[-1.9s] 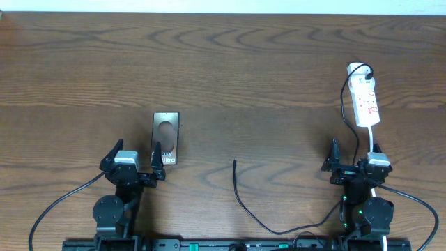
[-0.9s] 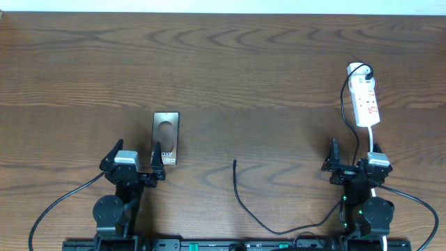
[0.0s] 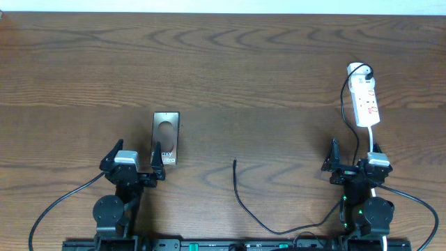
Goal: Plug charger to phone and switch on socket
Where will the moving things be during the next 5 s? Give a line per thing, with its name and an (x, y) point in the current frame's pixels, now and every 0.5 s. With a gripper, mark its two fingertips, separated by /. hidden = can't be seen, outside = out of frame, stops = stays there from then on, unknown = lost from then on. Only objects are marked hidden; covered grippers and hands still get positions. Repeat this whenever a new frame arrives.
robot's left gripper: (125, 141)/(159, 144) (125, 141)/(159, 144) (125, 141)/(159, 144) (122, 140)/(157, 143) (118, 112)/(154, 114) (130, 105)/(161, 103) (133, 109)/(167, 107) (141, 119)/(174, 120) (146, 123)/(177, 123) (146, 125)/(178, 125) (148, 133)/(179, 134)

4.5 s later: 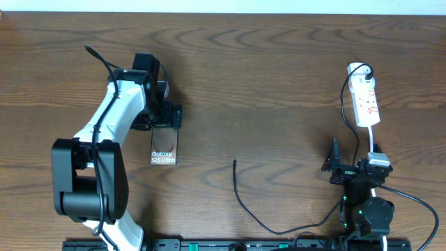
robot's left gripper: (146, 125)/(178, 125) (148, 133)/(179, 134) (155, 135)/(185, 138) (151, 135)/(182, 137) (151, 135)/(182, 137) (149, 135)/(180, 137) (149, 136)/(180, 138) (150, 137)/(180, 139) (151, 137)/(179, 139) stops

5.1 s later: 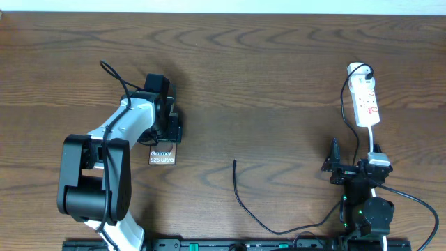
Galaxy smartphone: (164, 138) (174, 126) (192, 109) (222, 86) (225, 78) (216, 76) stops
robot's left gripper: (154, 137)/(176, 138) (151, 121)/(175, 122) (184, 118)/(205, 115) (217, 93)/(225, 77) (226, 91)/(227, 63) (216, 88)/(215, 58) (216, 91)/(216, 59) stops

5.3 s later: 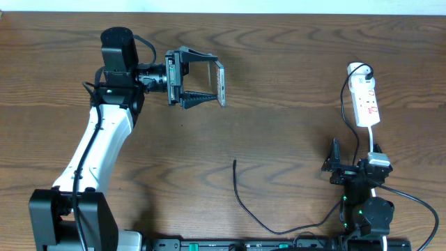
Galaxy smartphone: (217, 79) (217, 79) (217, 79) (217, 79) (217, 77) (214, 74) (211, 72) (208, 80) (208, 87) (208, 88) (208, 84)
robot's left gripper: (216, 92)/(216, 60) (216, 92)/(216, 60) (216, 92)/(216, 60) (216, 92)/(216, 60) (216, 89)/(215, 58) (212, 76)/(214, 56) (207, 78)/(213, 61) (202, 86)/(211, 71) (202, 92)/(211, 76) stops
robot's right gripper: (335, 140)/(374, 145) (335, 140)/(374, 145) (335, 140)/(374, 145) (335, 140)/(374, 145) (335, 140)/(374, 145) (335, 140)/(374, 145) (335, 140)/(374, 145) (336, 140)/(374, 145) (339, 139)/(377, 146) (322, 141)/(356, 142) (300, 131)/(325, 123)

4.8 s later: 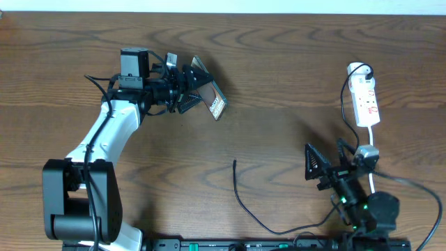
Galaxy smartphone: (208, 88) (208, 77) (207, 72) (210, 73) (224, 77) (242, 83) (247, 87) (248, 88) (250, 88) (250, 81) (240, 75)
robot's left gripper: (203, 94)/(211, 78) (203, 84)/(210, 66) (203, 79)/(208, 60) (204, 81)/(209, 61) (218, 86)/(224, 66) (236, 96)/(244, 77) (242, 99)/(251, 80) (242, 99)/(250, 80) (215, 83)/(219, 60) (191, 68)/(191, 47) (197, 67)/(199, 45)
robot's right gripper: (307, 143)/(335, 138) (276, 109)/(289, 104) (234, 108)/(247, 97) (229, 100)/(250, 92) (230, 100)/(251, 92) (232, 101)/(252, 95) (238, 99)/(249, 96) (248, 95)/(248, 95) (254, 93)/(254, 93) (257, 79)/(257, 79) (243, 79)/(243, 79)

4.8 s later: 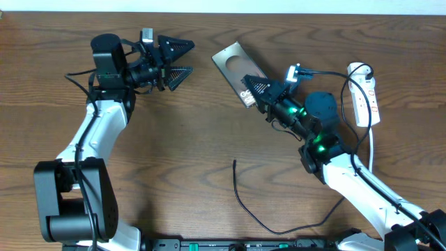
Galaxy smartphone: (241, 75) (239, 76) (237, 78) (235, 79) (232, 79) (216, 72) (150, 74) (133, 78) stops
robot's left gripper: (192, 66)/(194, 44) (211, 70)/(215, 50) (227, 74)/(233, 52) (232, 74)/(236, 51) (233, 63)/(233, 62) (215, 56)/(215, 55) (137, 54)/(137, 53) (128, 57)/(128, 57) stops
robot's right gripper: (245, 79)/(245, 79) (239, 81)/(239, 81) (238, 81)/(238, 82) (238, 82)/(237, 82) (237, 83)/(237, 83) (239, 69)/(232, 97) (237, 82)/(244, 101) (218, 124)/(246, 134) (215, 134)/(249, 134) (218, 153)/(248, 154) (218, 168)/(239, 170)

